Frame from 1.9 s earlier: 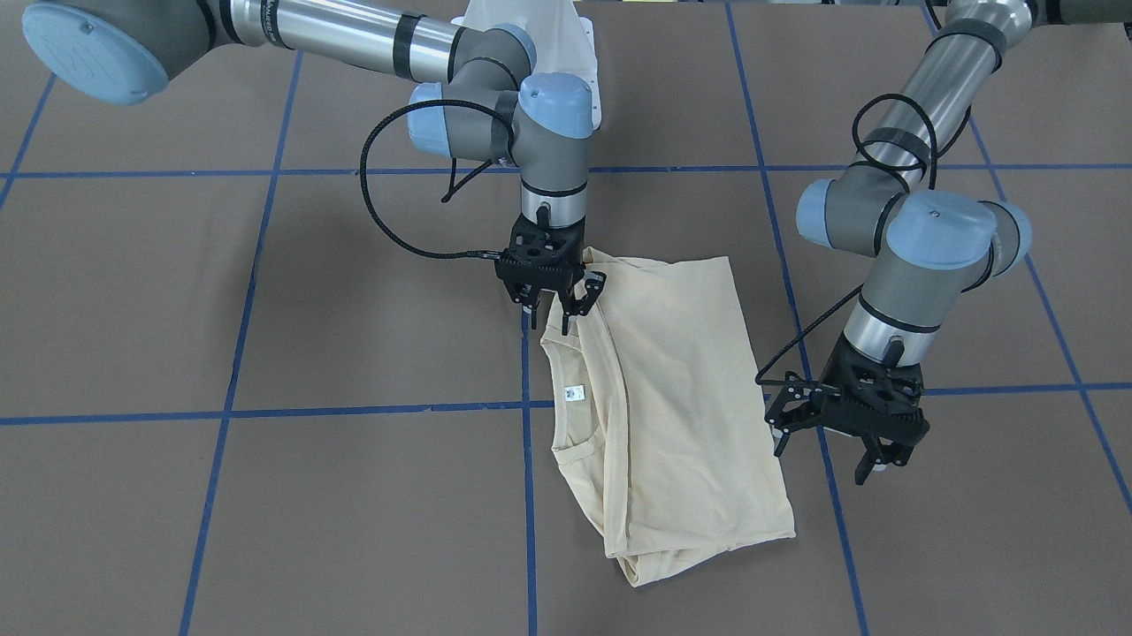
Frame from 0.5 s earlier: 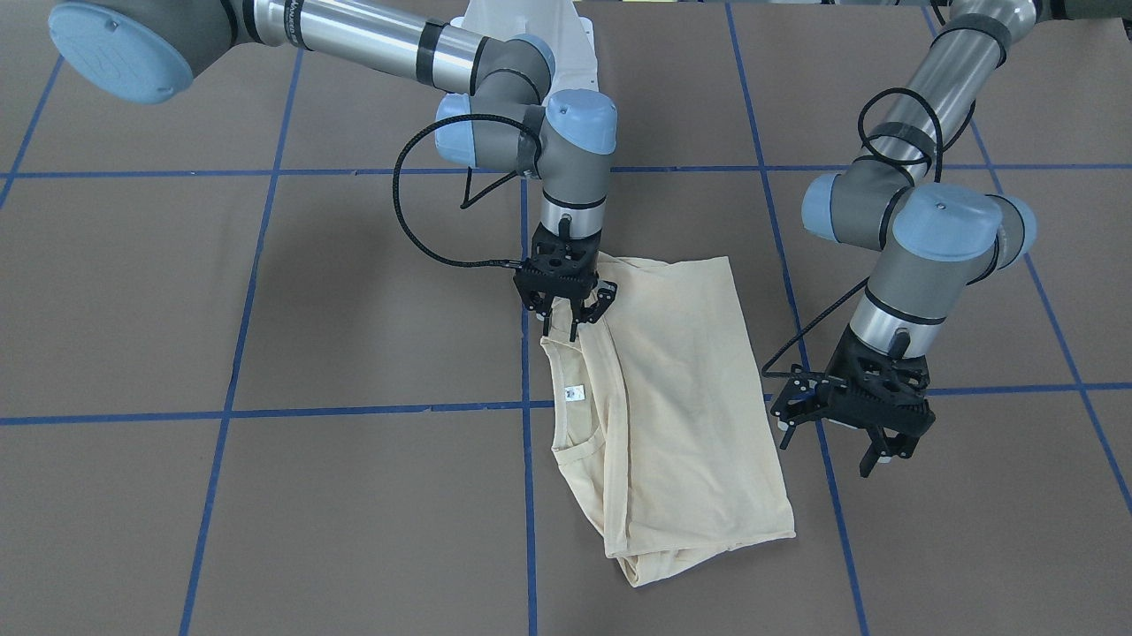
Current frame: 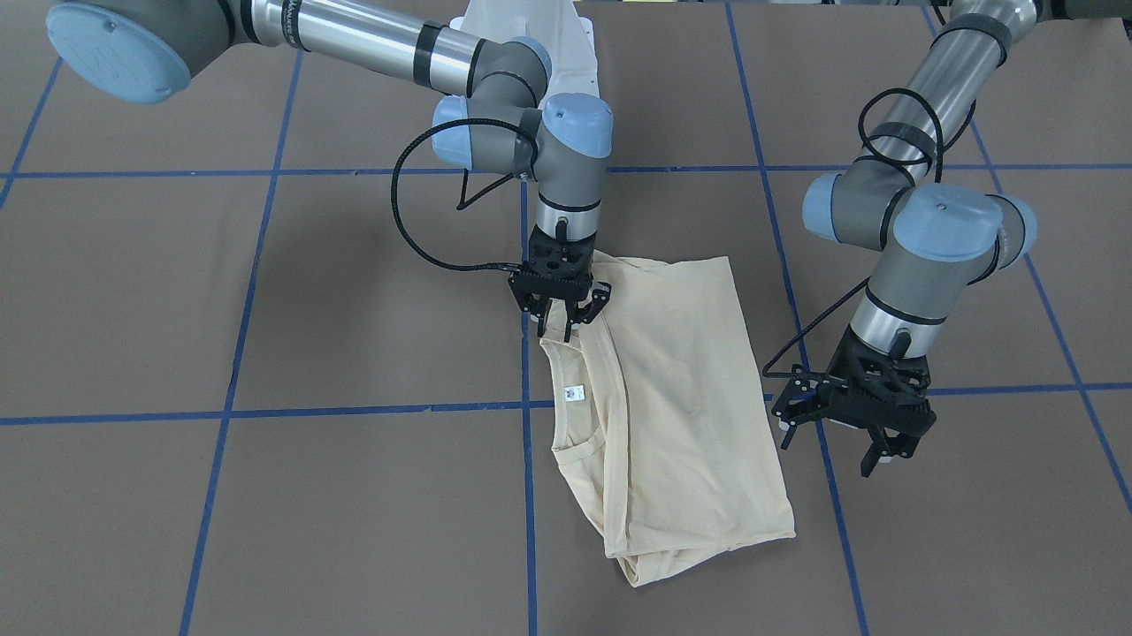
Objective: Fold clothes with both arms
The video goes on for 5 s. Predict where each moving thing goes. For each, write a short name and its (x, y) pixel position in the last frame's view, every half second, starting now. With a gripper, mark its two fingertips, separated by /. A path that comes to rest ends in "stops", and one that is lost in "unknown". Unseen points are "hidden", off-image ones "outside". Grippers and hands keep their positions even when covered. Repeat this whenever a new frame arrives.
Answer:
cream T-shirt: (669, 412) (662, 409) (656, 407) (615, 384) (549, 344) (544, 341) (544, 341) (543, 341) (543, 341) (540, 340) (531, 337)
robot's right gripper: (565, 339)/(541, 334) (562, 340)/(540, 335) (548, 338)/(547, 338) (468, 306)/(468, 306) (444, 250)/(443, 250) (460, 260)/(430, 258) (514, 310)/(452, 304) (514, 330)/(453, 321) (509, 335)/(464, 328) (473, 329)/(465, 328) (414, 323)/(407, 322)

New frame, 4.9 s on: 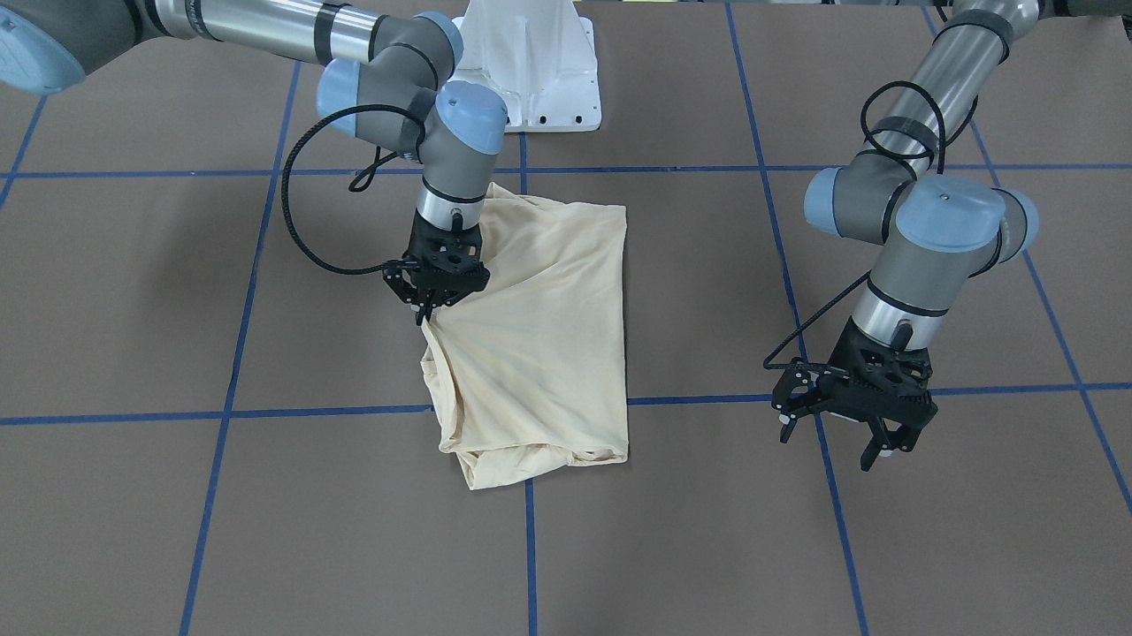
robot's left gripper: (860, 466)/(786, 440) (859, 465)/(785, 439) (837, 419)/(767, 394) (742, 293)/(685, 273) (669, 247)/(619, 235) (632, 234)/(602, 228) (631, 227)/(601, 222) (625, 220)/(598, 215) (622, 218)/(599, 214) (608, 216)/(607, 216) (607, 214)/(606, 214)
robot's right gripper: (422, 322)/(420, 322) (453, 317)/(402, 318) (462, 267)/(395, 270) (446, 226)/(382, 227) (445, 216)/(383, 217) (445, 215)/(383, 216) (445, 215)/(383, 216) (445, 215)/(383, 216) (446, 215)/(384, 216) (447, 213)/(386, 215) (467, 201)/(414, 198)

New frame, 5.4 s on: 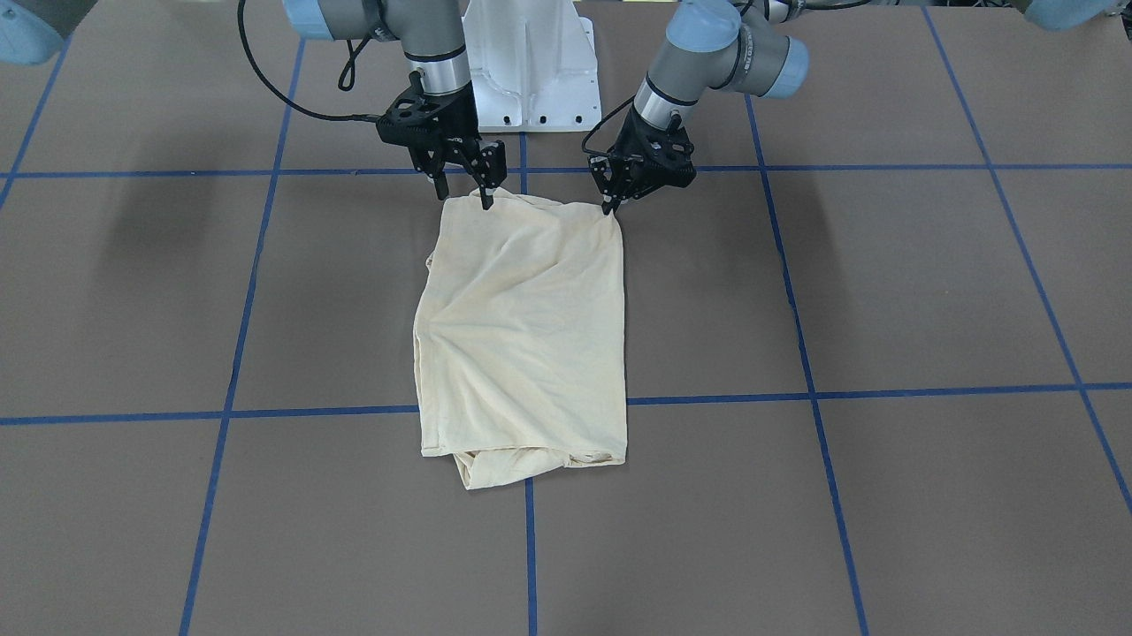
robot's right gripper: (486, 208)/(444, 199) (491, 210)/(456, 198) (489, 209)/(458, 197) (489, 208)/(460, 195) (494, 208)/(470, 197) (492, 210)/(477, 204) (482, 207)/(482, 207) (475, 199)/(474, 198) (482, 202)/(452, 190) stops

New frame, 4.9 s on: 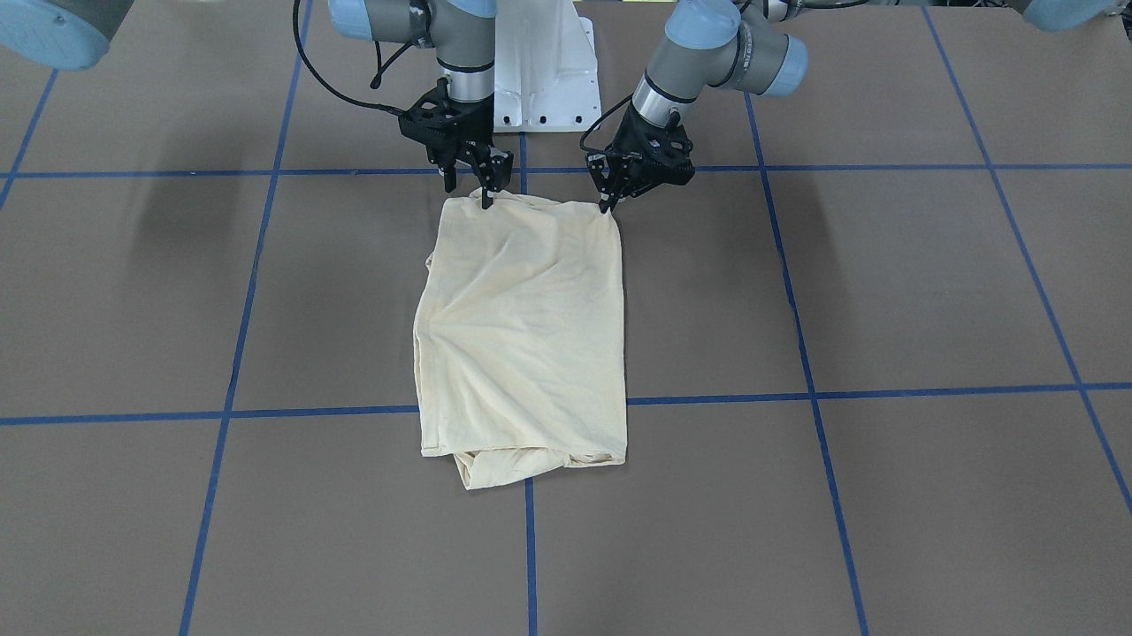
cream T-shirt: (525, 336) (525, 336) (525, 336) (525, 335) (524, 335) (524, 334) (527, 313) (532, 289) (539, 275) (558, 319) (575, 356)
robot's left gripper: (604, 211)/(604, 211) (604, 210)/(604, 210) (605, 208)/(604, 208) (604, 207)/(603, 207) (603, 205)/(602, 205) (600, 199)/(599, 199) (593, 141)/(592, 141) (591, 114)/(590, 114) (606, 145)/(605, 145) (636, 258)/(635, 258) (681, 371)/(679, 371)
robot's right gripper: (487, 207)/(449, 190) (494, 211)/(464, 198) (497, 212)/(469, 200) (495, 209)/(470, 198) (488, 202)/(483, 200) (483, 202)/(483, 202) (471, 177)/(471, 177) (460, 111)/(460, 111) (457, 162)/(457, 162) (470, 274)/(470, 274) (482, 362)/(482, 362)

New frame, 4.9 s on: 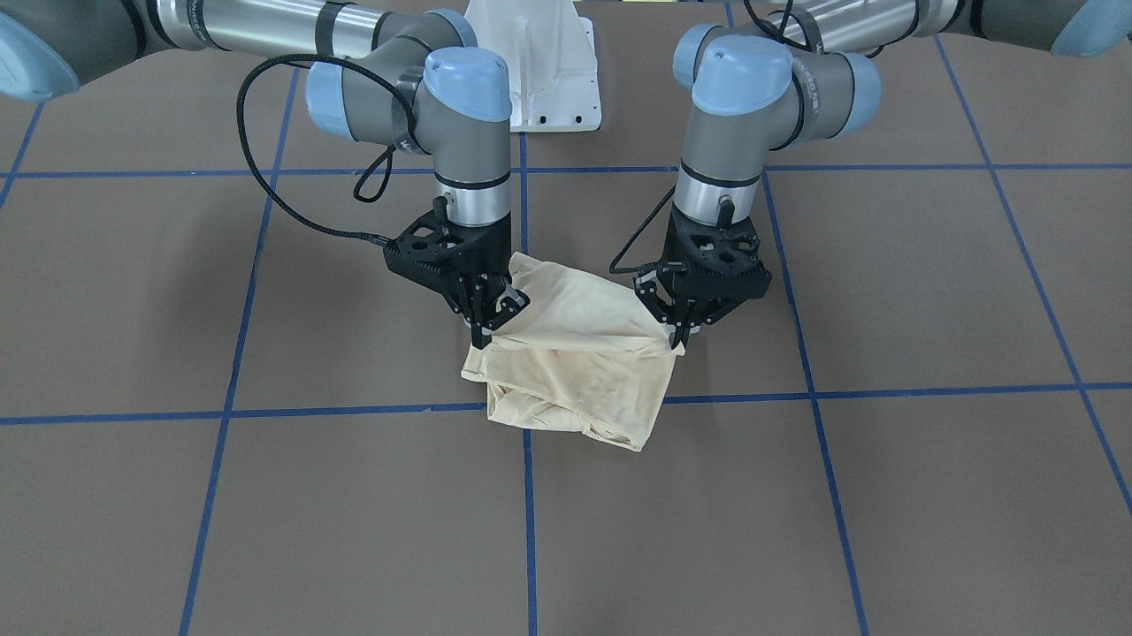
robot's left gripper: (677, 346)/(676, 346) (666, 421)/(665, 421) (689, 435)/(638, 427) (710, 427)/(639, 414) (847, 383)/(772, 362) (1120, 333)/(1028, 306) outside outside outside outside outside
robot's right gripper: (481, 345)/(481, 345) (477, 397)/(477, 397) (493, 412)/(450, 396) (501, 408)/(438, 386) (333, 361)/(262, 349) outside outside outside stops

